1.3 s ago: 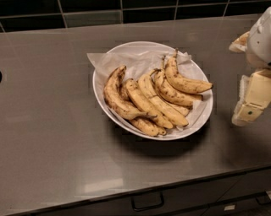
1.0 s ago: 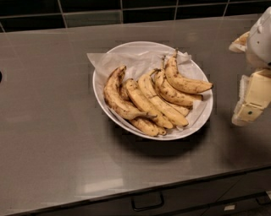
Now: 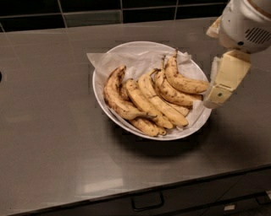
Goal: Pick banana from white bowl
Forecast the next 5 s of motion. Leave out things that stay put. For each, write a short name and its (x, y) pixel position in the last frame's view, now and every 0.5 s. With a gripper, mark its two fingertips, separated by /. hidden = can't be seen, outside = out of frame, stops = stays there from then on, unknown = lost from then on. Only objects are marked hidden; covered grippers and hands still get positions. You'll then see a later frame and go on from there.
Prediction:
robot gripper: (208, 106)/(207, 34) (200, 101)/(201, 40) (192, 95)/(194, 47) (186, 92)/(189, 52) (183, 94)/(187, 55) (181, 94)/(185, 57) (181, 95)/(185, 60) (180, 98)/(185, 63) (180, 100)/(183, 66) (181, 101)/(184, 70) (182, 94)/(185, 74)

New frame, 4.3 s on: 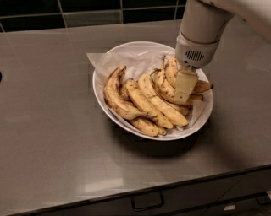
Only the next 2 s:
spotted yellow banana: (183, 79) (183, 80) (183, 79) (182, 75) (181, 67)
robot gripper: (180, 103)/(184, 68) (182, 96)/(185, 73) (183, 93)/(185, 75) (185, 88)/(185, 73) (189, 77)/(185, 63)

